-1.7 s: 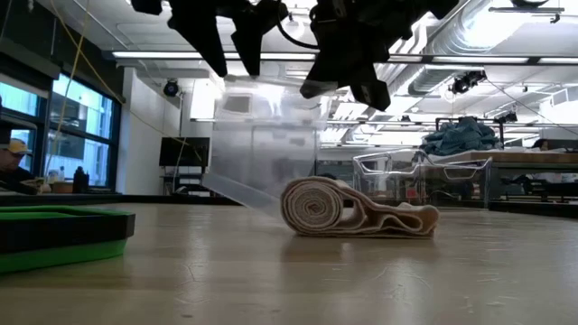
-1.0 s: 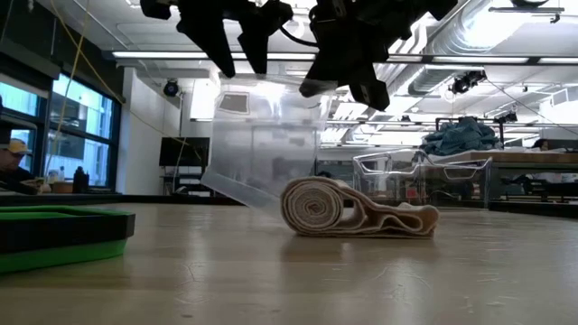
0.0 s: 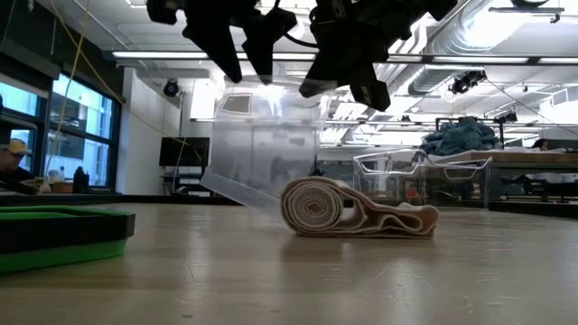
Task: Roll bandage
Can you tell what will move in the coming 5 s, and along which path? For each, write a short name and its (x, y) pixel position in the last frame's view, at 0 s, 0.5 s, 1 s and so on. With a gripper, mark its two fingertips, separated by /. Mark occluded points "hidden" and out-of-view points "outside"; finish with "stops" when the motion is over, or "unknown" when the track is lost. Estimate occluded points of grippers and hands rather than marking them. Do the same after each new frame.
clear plastic zip bag: (266, 145) (269, 144) (272, 144) (275, 143) (282, 140) (221, 135) (238, 159) (251, 173) (282, 166) (264, 168) (280, 157)
robot's left gripper: (267, 83)/(239, 82) (260, 92)/(232, 92) (244, 101)/(227, 100) (261, 93)/(260, 93) (268, 93)/(268, 93) (225, 89)/(225, 89) (235, 124)/(235, 124) (251, 140)/(251, 140) (258, 132)/(258, 132) (220, 143)/(220, 143) (242, 118)/(242, 118)
robot's right gripper: (302, 94)/(302, 94) (302, 94)/(302, 94) (309, 107)/(309, 107) (322, 114)/(322, 114) (315, 108)/(315, 108) (259, 116)/(259, 116) (257, 119)/(257, 119) (273, 145)/(275, 147) (306, 134)/(324, 146) (326, 116)/(342, 127) (296, 92)/(313, 112)

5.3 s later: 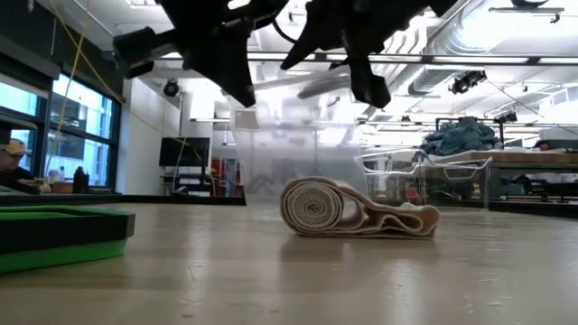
clear plastic zip bag: (299, 143) (311, 139) (303, 128) (288, 119) (300, 138) (312, 158) (293, 153) (287, 148) (285, 143) (284, 138) (296, 137)
robot's left gripper: (252, 104)/(252, 104) (267, 102)/(267, 102) (274, 99)/(274, 99) (278, 47)/(275, 46) (223, 89)/(226, 75) (245, 93)/(259, 68) (246, 115)/(261, 93) (246, 116)/(259, 95) (252, 106)/(263, 85) (252, 86)/(261, 64) (252, 104)/(263, 83)
robot's right gripper: (283, 71)/(298, 97) (291, 85)/(304, 108) (303, 108)/(303, 109) (303, 110)/(303, 110) (303, 118)/(303, 118) (295, 140)/(295, 140) (284, 123)/(284, 123) (278, 115)/(278, 115) (281, 94)/(281, 94) (288, 99)/(288, 99) (287, 101)/(287, 101)

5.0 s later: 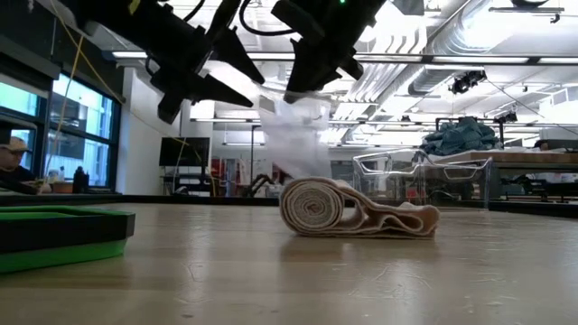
clear plastic zip bag: (296, 137) (284, 141) (299, 142) (307, 131) (281, 144) (264, 134) (208, 133) (174, 137) (182, 141) (180, 143) (147, 135)
robot's left gripper: (252, 104)/(263, 83) (255, 103)/(266, 82) (257, 118)/(268, 97) (260, 119)/(266, 110) (236, 125)/(237, 124) (226, 92)/(226, 92) (186, 84)/(186, 84) (154, 107)/(154, 107) (170, 106)/(170, 106) (171, 106)/(171, 106) (143, 80)/(143, 80)
robot's right gripper: (287, 101)/(287, 101) (287, 101)/(287, 101) (284, 100)/(284, 100) (281, 98)/(281, 98) (300, 107)/(300, 107) (275, 91)/(275, 91) (267, 71)/(278, 82) (285, 68)/(300, 87) (311, 63)/(330, 82) outside outside/(295, 17)

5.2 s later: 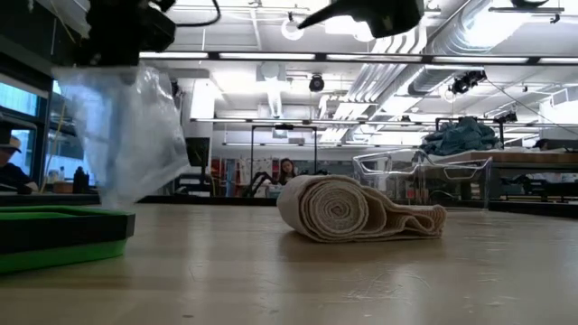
clear plastic zip bag: (126, 129) (158, 143) (155, 140) (155, 141) (161, 141) (163, 142) (157, 147) (195, 135) (263, 111) (331, 87) (323, 69)
beige elastic bandage roll: (358, 210) (358, 210) (358, 210) (359, 210) (371, 210) (370, 207) (333, 181) (307, 129) (296, 65) (284, 0) hidden
robot's left gripper: (130, 84)/(130, 84) (169, 106)/(169, 106) (165, 103)/(165, 103) (165, 104)/(165, 104) (171, 103)/(171, 103) (173, 105)/(173, 105) (171, 105)/(171, 105) (180, 122)/(180, 122) (250, 97)/(251, 97) (295, 59)/(295, 59) (292, 39)/(292, 39)
robot's right gripper: outside/(297, 23) (343, 54)/(405, 100) (289, 136)/(355, 162) (276, 188)/(345, 198) (309, 202)/(370, 203) (343, 226)/(363, 224) (313, 186)/(321, 188) (300, 124)/(307, 128) outside outside outside

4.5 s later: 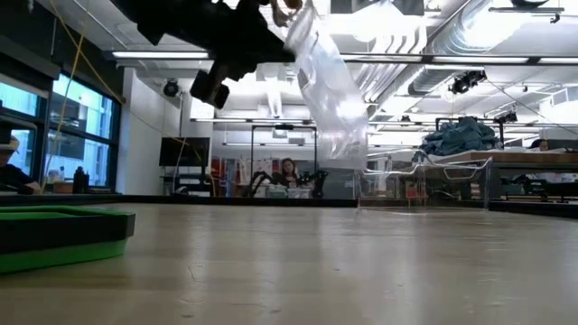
clear plastic zip bag: (331, 87) (323, 69) (297, 52) (267, 40) (254, 31) (231, 13) (284, 18) (343, 27) (341, 27) (344, 54) (370, 63)
beige elastic bandage roll: (284, 0) hidden hidden hidden hidden hidden hidden hidden hidden hidden (417, 0)
robot's left gripper: (295, 59)/(295, 59) (292, 39)/(292, 39) (283, 12)/(283, 12) outside outside outside outside outside outside (343, 10)/(343, 10) (362, 20)/(362, 20)
robot's right gripper: outside outside outside outside (299, 2)/(305, 8) outside outside outside outside outside outside

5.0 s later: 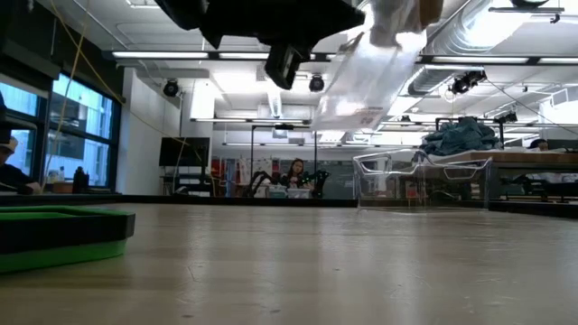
clear plastic zip bag: (370, 63) (372, 53) (363, 32) (343, 11) hidden (266, 56) (267, 102) (272, 101) (245, 86) (228, 119) (218, 140)
beige elastic bandage roll: (417, 0) (418, 0) (424, 0) (404, 0) hidden (327, 36) (340, 71) (352, 77) (344, 106) (323, 162) (324, 187)
robot's left gripper: (362, 20)/(362, 20) (384, 6)/(384, 6) outside outside outside (373, 4)/(373, 4) (353, 115)/(353, 115) (367, 93)/(367, 93) (341, 67)/(341, 67) (325, 136)/(325, 136) (316, 164)/(321, 155)
robot's right gripper: outside outside outside outside outside (347, 7)/(351, 15) (318, 80)/(323, 89) (331, 73)/(335, 84) (326, 73)/(331, 83) (308, 146)/(314, 154) (308, 173)/(314, 180)

